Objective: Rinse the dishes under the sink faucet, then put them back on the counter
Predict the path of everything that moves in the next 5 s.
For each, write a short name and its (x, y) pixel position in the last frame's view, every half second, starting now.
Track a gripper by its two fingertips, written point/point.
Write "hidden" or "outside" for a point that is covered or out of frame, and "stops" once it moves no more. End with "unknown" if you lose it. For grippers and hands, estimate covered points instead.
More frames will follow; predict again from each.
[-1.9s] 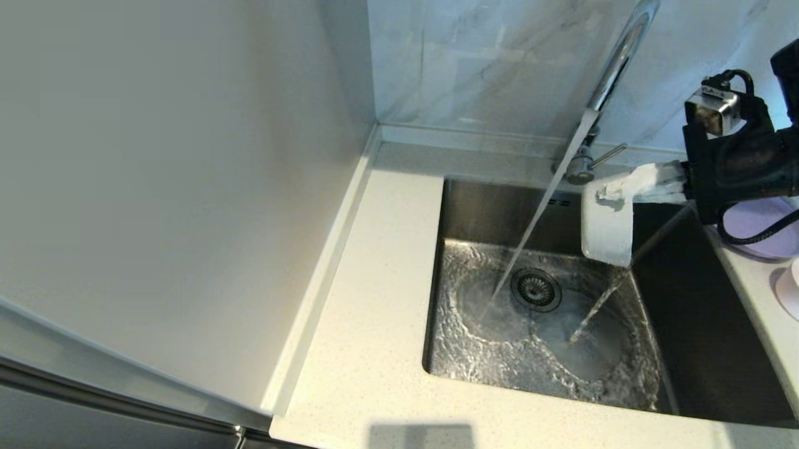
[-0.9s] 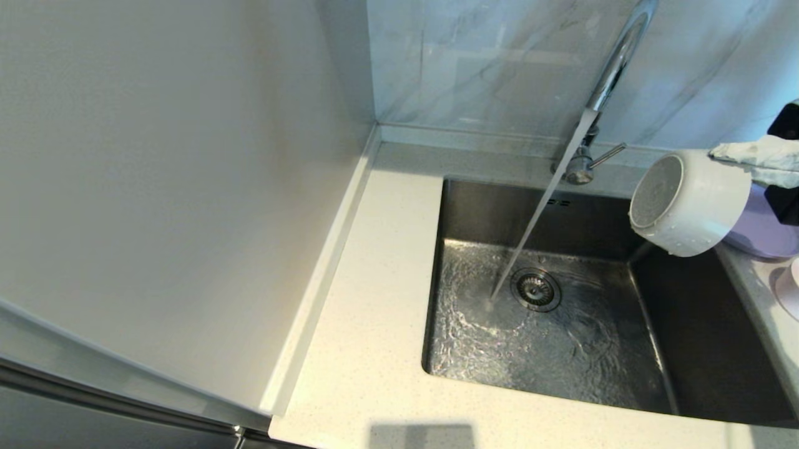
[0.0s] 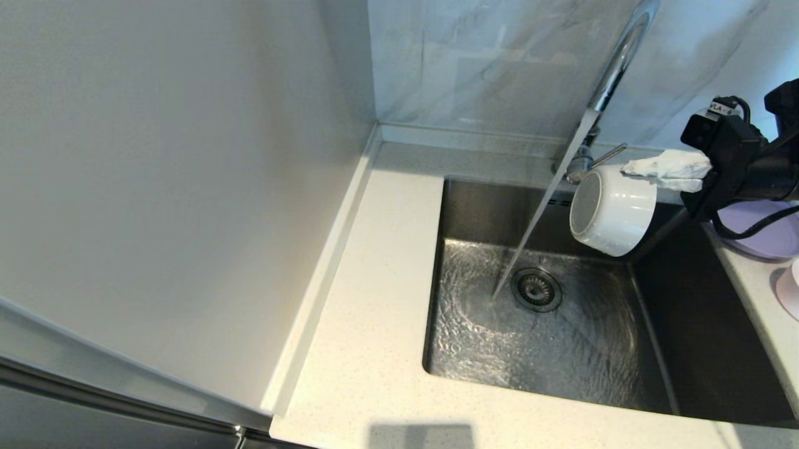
white bowl: (613, 210) (592, 203) (583, 198) (580, 178) (589, 168) (620, 173) (672, 173) (713, 151) (755, 71) (753, 94) hidden
robot's right gripper: (626, 154)/(626, 156) (604, 147)/(603, 149) (592, 149)/(592, 151) (594, 134)/(593, 135) (594, 113)/(594, 114) (635, 121)/(635, 123) (692, 125)/(691, 126) (716, 119)/(717, 120) outside (792, 33)/(791, 35) outside

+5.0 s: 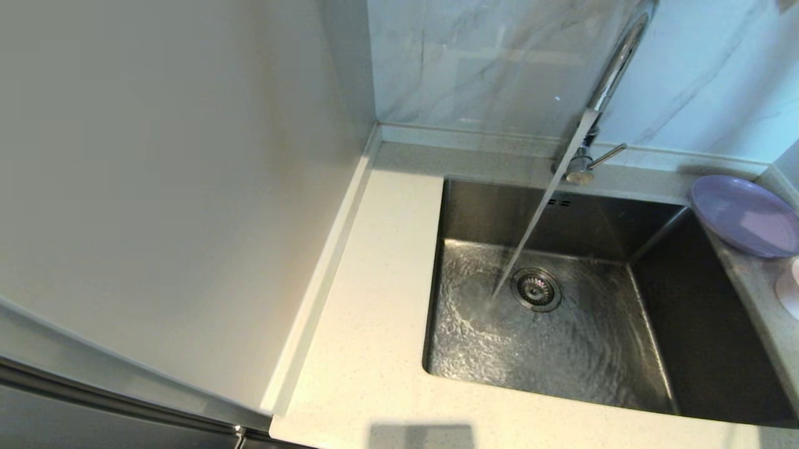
white bowl: hidden (779, 5) hidden hidden hidden (782, 99) (770, 178) hidden hidden hidden hidden
robot's right gripper: outside outside outside outside outside outside (786, 144)/(787, 146) outside outside outside outside

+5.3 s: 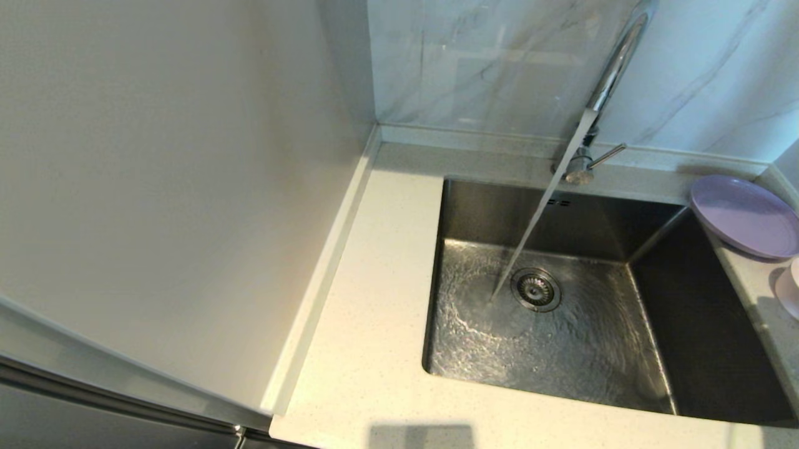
robot's right gripper: outside outside outside outside outside outside outside outside (798, 263)/outside (783, 271)/outside (767, 273)/outside

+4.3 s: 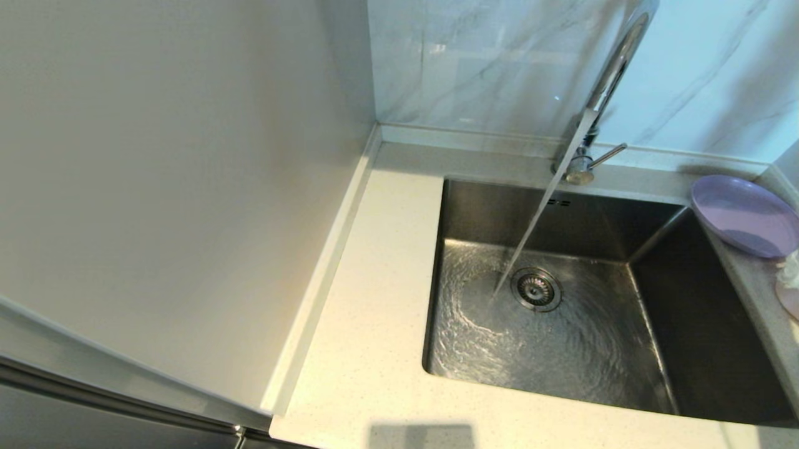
pink bowl: (794, 289) (794, 289) (794, 289) (794, 289) (796, 290) (795, 288) hidden hidden (778, 247) (744, 234) (683, 224)
robot's right gripper: (789, 267)/outside (777, 274)/outside (757, 272)/outside (757, 276)/outside (779, 279)/(795, 280) (792, 282)/(793, 282) outside outside (780, 245)/(782, 245) (721, 232)/(722, 231) (670, 231)/(671, 230)

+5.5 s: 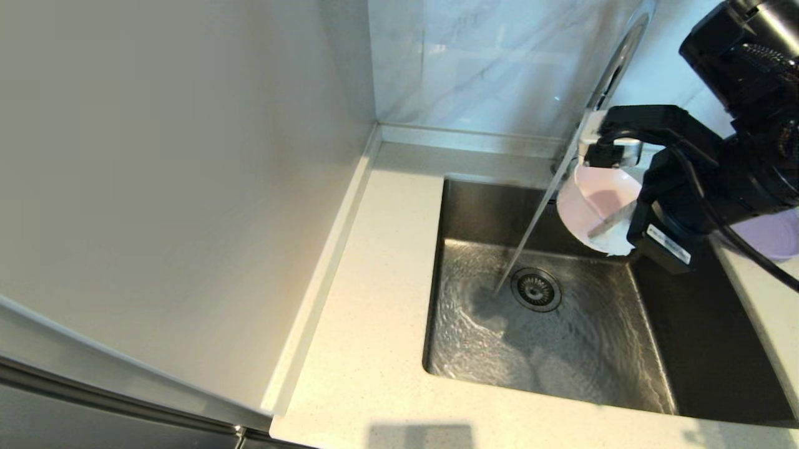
pink bowl: (603, 210) (586, 201) (569, 192) (561, 184) (579, 178) (628, 183) (656, 198) (680, 213) (675, 225) (658, 229) (636, 227)
robot's right gripper: (600, 223)/(600, 221) (563, 213)/(563, 211) (548, 203)/(549, 201) (552, 197)/(553, 196) (568, 191)/(569, 190) (614, 190)/(615, 189) (669, 240)/(670, 239) (668, 225)/(669, 223) (661, 238)/(662, 237) (645, 236)/(646, 235) (613, 217)/(614, 217)

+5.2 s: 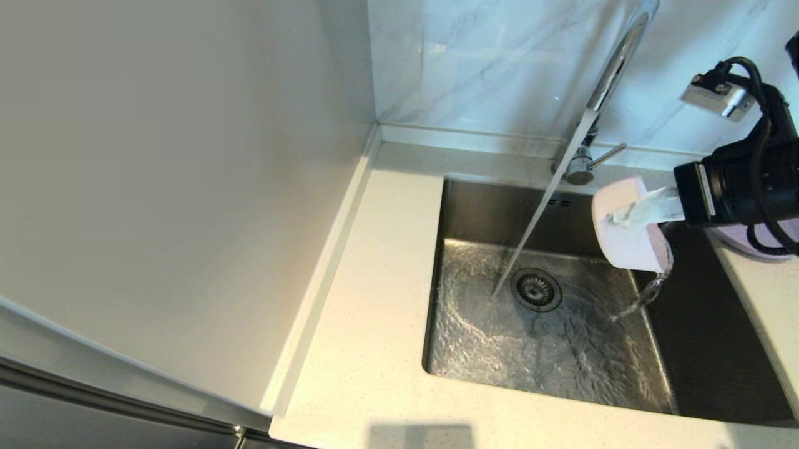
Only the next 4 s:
pink bowl: (630, 226) (629, 227) (634, 206) (672, 137) (697, 136) (716, 102) (739, 93) (742, 130) (724, 177)
robot's right gripper: (616, 204)/(617, 204) (627, 195)/(627, 196) (632, 151)/(632, 153) (688, 62)/(688, 65) (716, 54)/(715, 56) outside (764, 32)/(763, 34) (779, 54)/(778, 57) (730, 99)/(730, 101)

